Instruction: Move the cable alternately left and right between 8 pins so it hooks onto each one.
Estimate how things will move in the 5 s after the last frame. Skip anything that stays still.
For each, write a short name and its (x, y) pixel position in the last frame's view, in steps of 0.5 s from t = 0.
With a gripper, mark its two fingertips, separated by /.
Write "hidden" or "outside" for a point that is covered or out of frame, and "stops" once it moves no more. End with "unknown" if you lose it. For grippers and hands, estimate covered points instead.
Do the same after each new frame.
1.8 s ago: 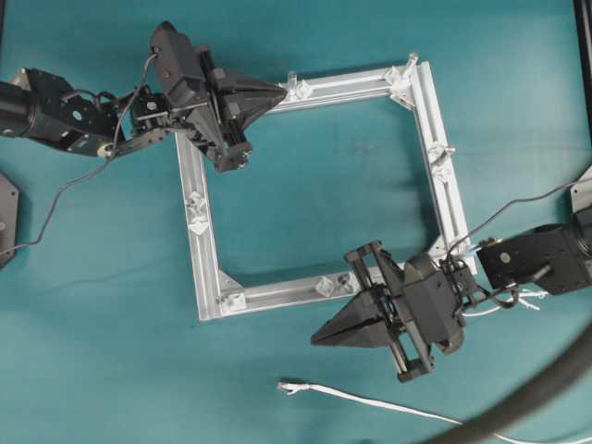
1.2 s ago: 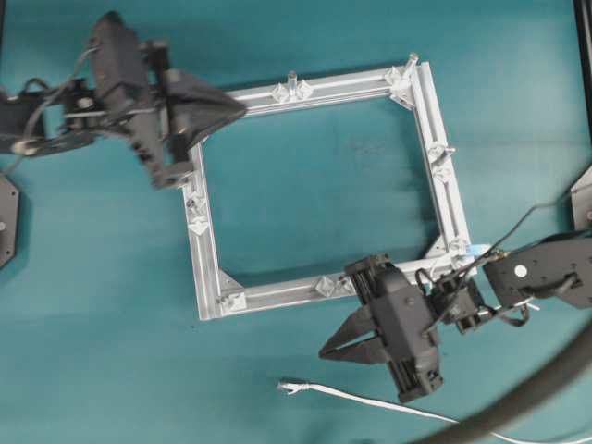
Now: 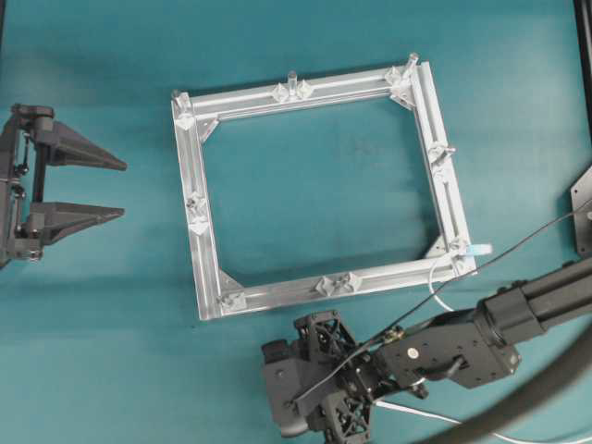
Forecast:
white cable: (481, 379) (487, 375) (494, 363) (498, 347) (489, 334) (475, 321) (464, 319) (452, 317) (440, 314) (424, 314) (410, 312)
left gripper: (127, 167)/(124, 212) (120, 172)/(117, 216) (116, 178)/(112, 221) (115, 184)/(111, 227) (112, 189)/(108, 232) (111, 193)/(107, 235) (104, 191)/(100, 234) (87, 186)/(81, 231) (69, 182)/(63, 228) stops
right gripper: (312, 382)/(314, 390) (327, 372)/(329, 378) (359, 336)/(359, 340) (389, 278)/(386, 282) (367, 243)/(364, 247) (336, 222)/(334, 225) (307, 252)/(307, 256) (278, 300)/(278, 304) (249, 348)/(250, 352) (209, 351)/(210, 355) (177, 340)/(178, 344)

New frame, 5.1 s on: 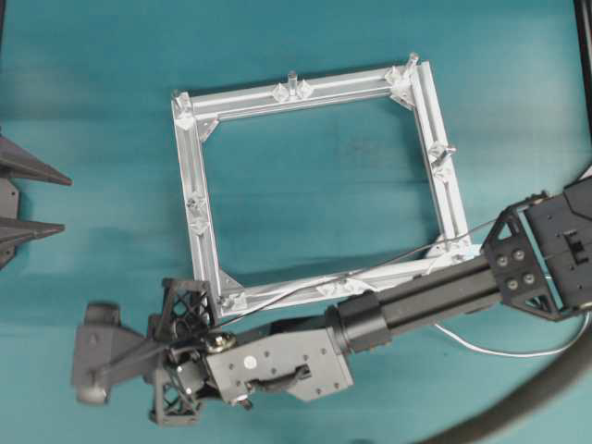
white cable: (409, 312) (407, 309) (404, 306) (394, 299) (382, 291) (365, 281) (355, 278) (342, 275) (328, 272) (315, 269) (310, 268)
right gripper: (174, 337)/(174, 340) (169, 304)/(167, 308) (189, 276)/(187, 280) (228, 242)/(226, 245) (238, 195)/(235, 198) (207, 158)/(205, 162) (170, 149)/(169, 153) (156, 127)/(154, 130) (163, 103)/(161, 107) (170, 80)/(167, 83) (172, 73)/(169, 76)

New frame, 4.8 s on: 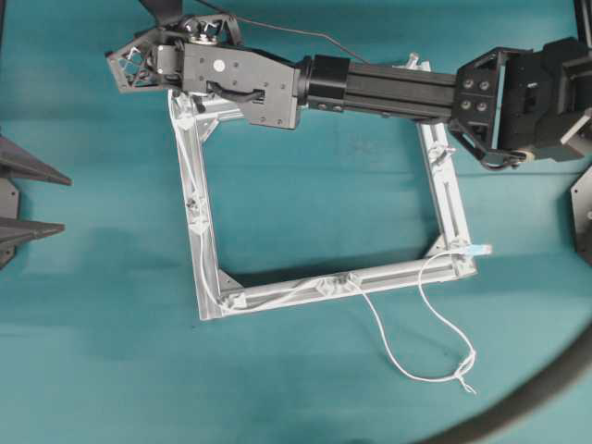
white cable: (310, 267) (310, 268) (308, 266) (303, 260) (299, 254) (294, 250) (290, 243) (288, 228) (285, 215) (283, 201) (284, 195)
right gripper: (172, 71)/(169, 74) (171, 76)/(169, 79) (181, 86)/(178, 89) (205, 104)/(203, 106) (230, 122)/(227, 124) (248, 149)/(245, 151) (276, 161)/(273, 164) (328, 131)/(325, 133) (366, 104)/(363, 107) (403, 77)/(400, 80) (420, 64)/(417, 67)

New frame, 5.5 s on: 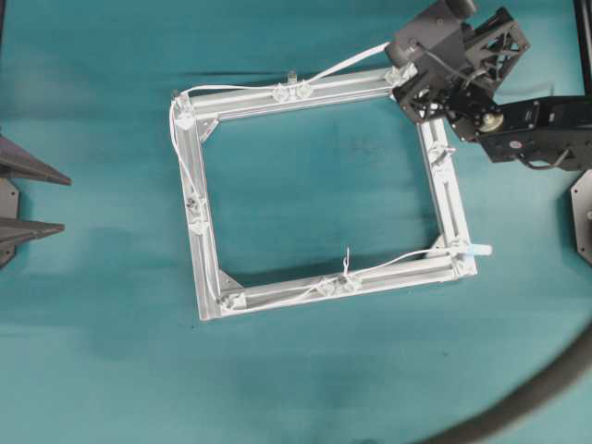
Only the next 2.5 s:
right gripper: (435, 70)/(432, 73) (436, 85)/(433, 88) (436, 98)/(434, 101) (436, 112)/(432, 115) (439, 115)/(431, 121) (442, 118)/(429, 128)

